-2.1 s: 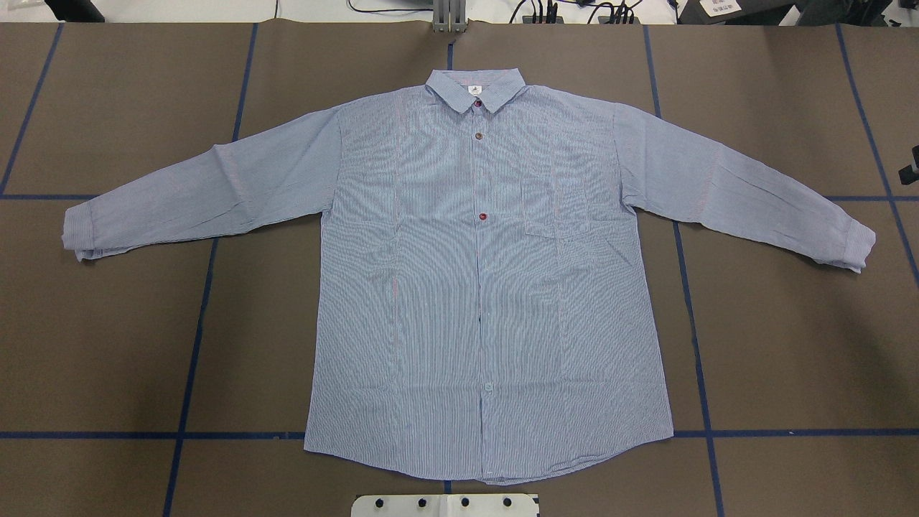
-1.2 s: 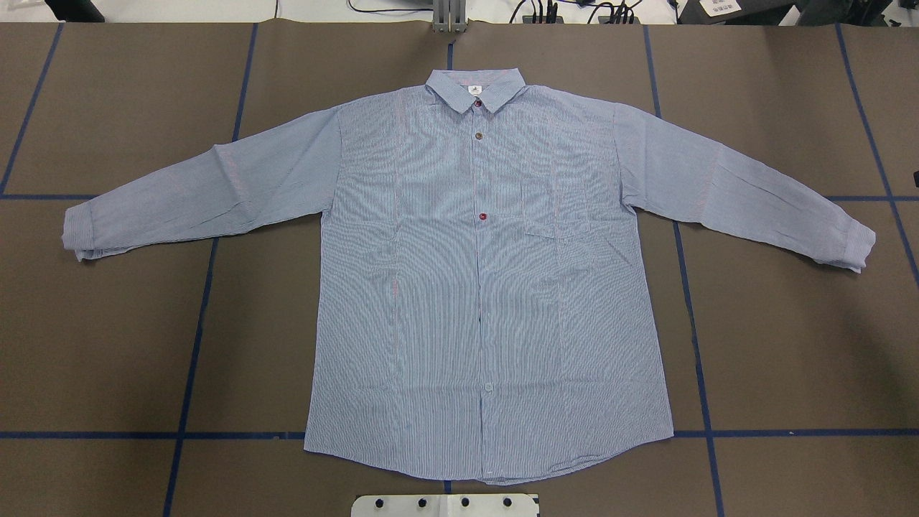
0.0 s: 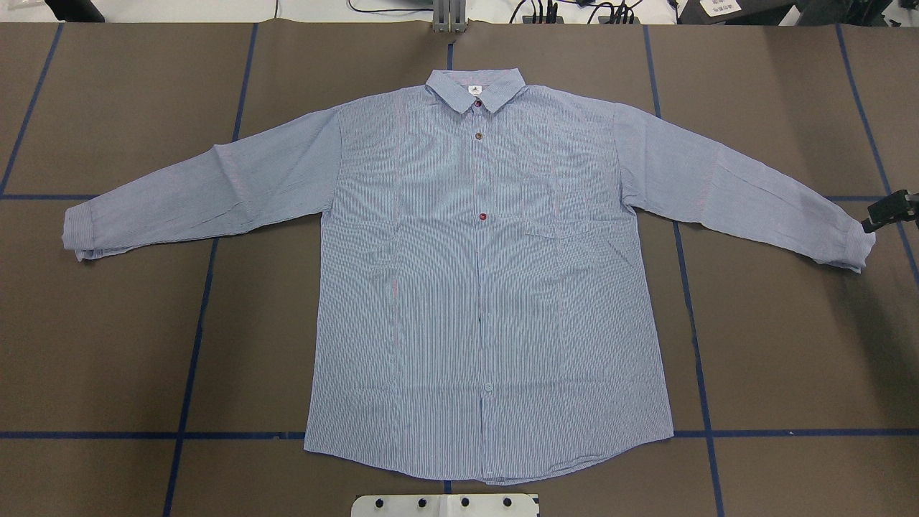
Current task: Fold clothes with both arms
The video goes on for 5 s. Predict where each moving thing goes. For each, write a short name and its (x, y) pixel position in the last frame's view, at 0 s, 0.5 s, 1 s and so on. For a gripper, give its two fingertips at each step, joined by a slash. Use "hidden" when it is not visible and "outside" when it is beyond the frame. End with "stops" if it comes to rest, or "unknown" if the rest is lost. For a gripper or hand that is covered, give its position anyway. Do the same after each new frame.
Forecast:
blue striped shirt: (477, 264) (477, 264) (477, 264) (477, 264) (477, 264) (477, 264) (478, 263) (477, 263) (468, 264) (457, 266) (451, 269)
robot's right gripper: (866, 228)/(916, 227) (855, 213)/(901, 219) (854, 214)/(891, 220) (853, 222)/(886, 228) (851, 229)/(881, 234) (855, 230)/(872, 233) (861, 222)/(862, 222) (839, 183)/(841, 183) (697, 135)/(698, 136) (598, 97)/(599, 98) (509, 95)/(510, 96)

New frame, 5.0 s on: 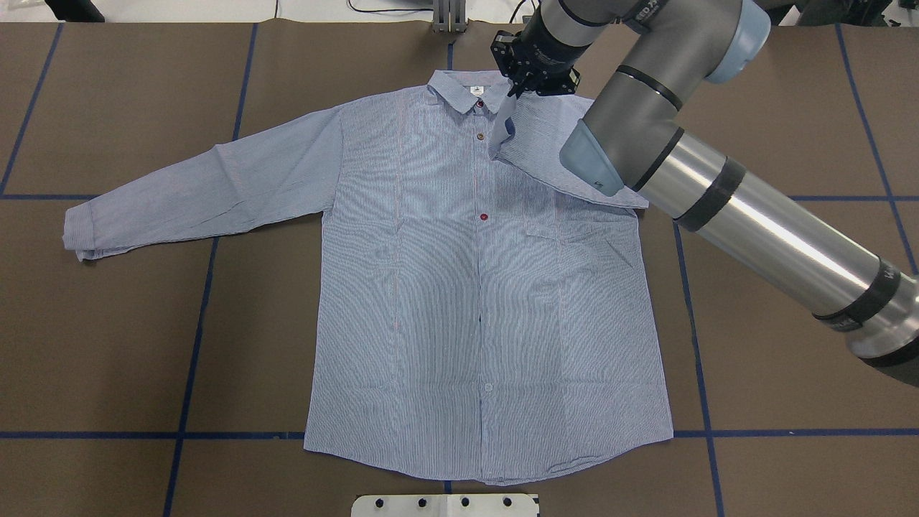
robot's left gripper: outside outside outside outside outside outside outside (38, 175)/(76, 185) (52, 199)/(84, 206) (57, 208)/(83, 213) (58, 210)/(81, 215)
robot's right gripper: (513, 96)/(514, 97) (461, 108)/(463, 108) (429, 121)/(431, 121) (413, 129)/(415, 129) (388, 112)/(408, 123) (367, 95)/(414, 123) (409, 104)/(457, 135) (452, 113)/(499, 143) (454, 115)/(501, 146) (452, 120)/(498, 150) (450, 121)/(497, 152)

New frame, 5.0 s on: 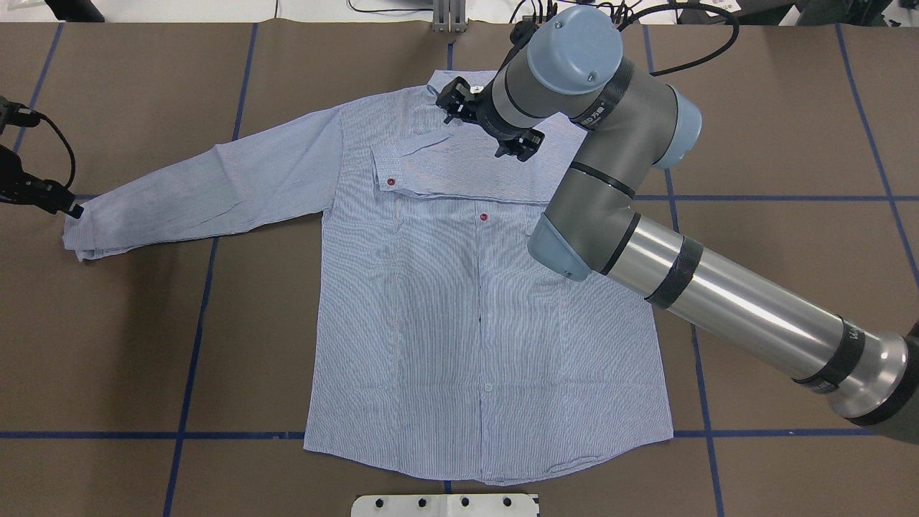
blue striped shirt: (449, 270) (449, 270) (449, 270) (449, 270) (449, 270) (449, 270) (450, 270) (450, 270) (457, 271) (471, 274) (477, 276)
robot's left gripper: (59, 210)/(81, 215) (58, 211)/(80, 215) (58, 211)/(81, 215) (59, 213)/(82, 217) (62, 214)/(83, 218) (72, 218)/(73, 218) (77, 213)/(77, 213) (99, 185)/(99, 185) (183, 129)/(183, 129) (323, 136)/(323, 136) (428, 119)/(429, 118)
robot's right gripper: (450, 121)/(497, 152) (451, 122)/(497, 152) (452, 124)/(498, 154) (454, 127)/(500, 156) (454, 127)/(500, 157) (455, 127)/(500, 157) (452, 124)/(498, 154) (496, 122)/(541, 154) (571, 116)/(617, 145) (621, 118)/(667, 142) (698, 123)/(744, 143)

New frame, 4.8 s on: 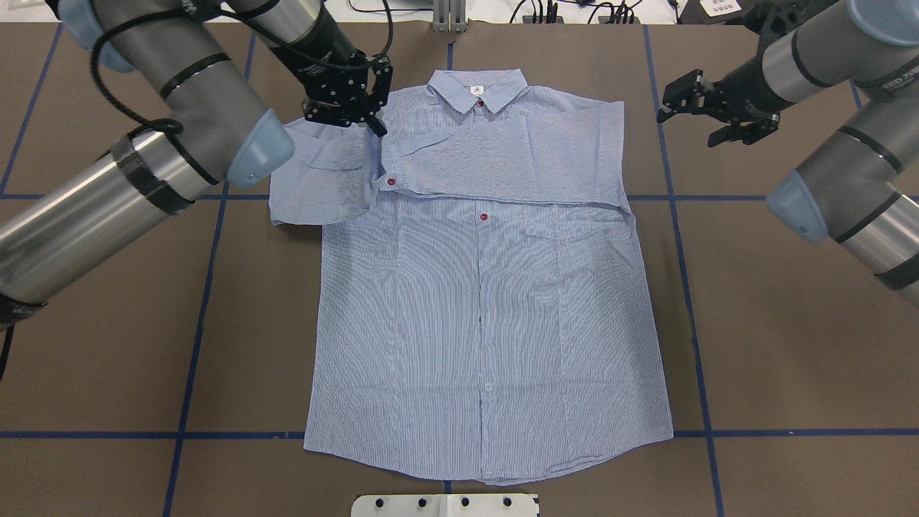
robot's left gripper: (397, 128)/(397, 128) (463, 104)/(464, 103) (507, 98)/(508, 97) (540, 118)/(540, 117) (552, 126)/(553, 126) (553, 131)/(554, 130) (558, 140)/(571, 127) (550, 146)/(583, 114) (446, 176)/(477, 147) (338, 180)/(369, 154) (304, 180)/(337, 151)
robot's right gripper: (672, 121)/(719, 142) (727, 132)/(773, 149) (731, 135)/(778, 152) (742, 128)/(788, 147) (759, 122)/(805, 142) (761, 123)/(807, 143) (761, 124)/(806, 144) (706, 133)/(751, 160) (608, 214)/(650, 252) (596, 337)/(637, 375) (632, 387)/(669, 422)

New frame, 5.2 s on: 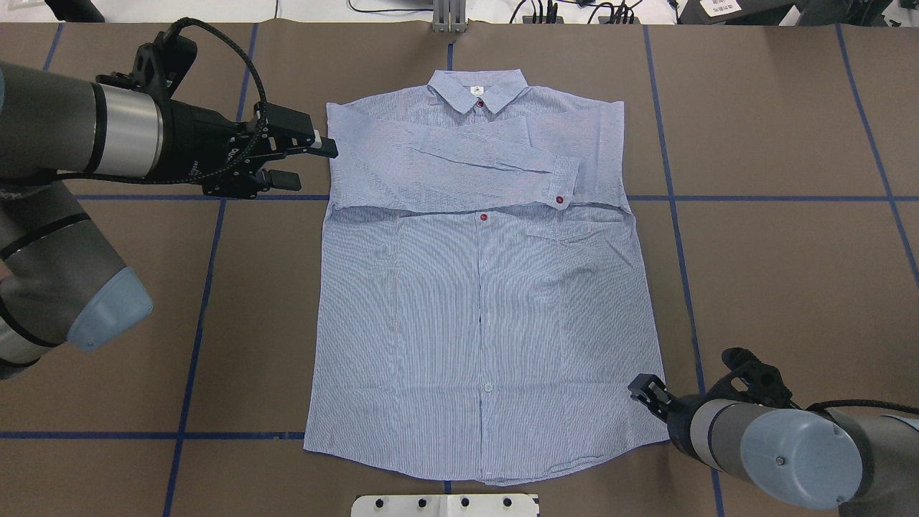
robot's right gripper: (637, 394)/(673, 430) (641, 403)/(676, 439) (644, 405)/(678, 439) (647, 407)/(679, 438) (647, 409)/(678, 439) (650, 412)/(675, 436) (662, 425)/(662, 425) (657, 423)/(665, 431) (647, 412)/(688, 454) (648, 415)/(689, 456) (656, 427)/(673, 443)

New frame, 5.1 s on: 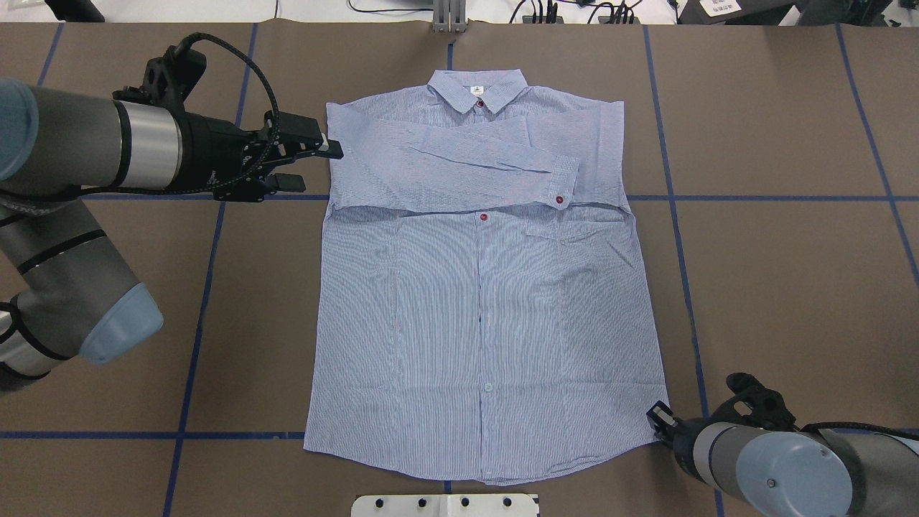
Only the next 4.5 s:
robot's left gripper: (305, 182)/(340, 151) (308, 180)/(343, 150) (298, 232)/(337, 202) (268, 352)/(314, 330) (278, 430)/(326, 408) (299, 436)/(333, 419) (289, 441)/(323, 424) (293, 447)/(324, 432) (294, 451)/(323, 437) (297, 450)/(319, 440)

